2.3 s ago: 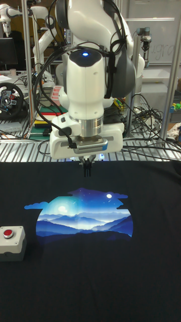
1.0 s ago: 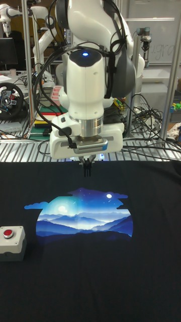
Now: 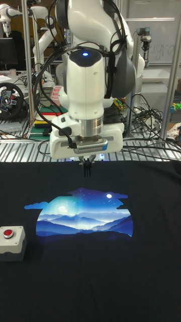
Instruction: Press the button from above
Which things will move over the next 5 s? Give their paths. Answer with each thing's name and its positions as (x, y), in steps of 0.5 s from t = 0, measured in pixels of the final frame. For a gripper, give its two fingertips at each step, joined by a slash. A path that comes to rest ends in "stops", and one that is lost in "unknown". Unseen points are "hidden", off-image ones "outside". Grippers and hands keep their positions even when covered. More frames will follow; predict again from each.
black two-finger robot gripper: (85, 177)/(90, 176) (85, 177)/(90, 176) (85, 177)/(90, 176) (83, 177)/(92, 176) (80, 177)/(95, 176) (78, 178)/(97, 175) (75, 178)/(100, 175) (73, 178)/(102, 174) stops

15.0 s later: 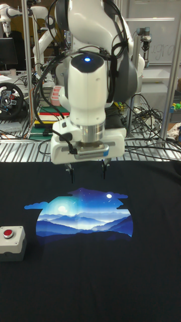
black two-finger robot gripper: (73, 183)/(104, 179) (64, 187)/(96, 184) (54, 193)/(86, 190) (46, 198)/(78, 194) (45, 198)/(77, 195) (44, 198)/(76, 196) (44, 198)/(77, 196) (44, 198)/(77, 196) (44, 197)/(77, 196) (44, 197)/(76, 196) (40, 202)/(73, 201)

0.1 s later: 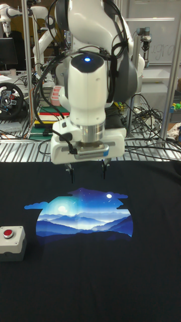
black two-finger robot gripper: (73, 183)/(104, 179) (62, 189)/(94, 185) (52, 195)/(84, 191) (45, 198)/(78, 195) (44, 198)/(77, 195) (44, 198)/(76, 196) (44, 198)/(77, 196) (44, 198)/(77, 196) (44, 197)/(77, 196) (44, 197)/(76, 197) (38, 203)/(72, 203)

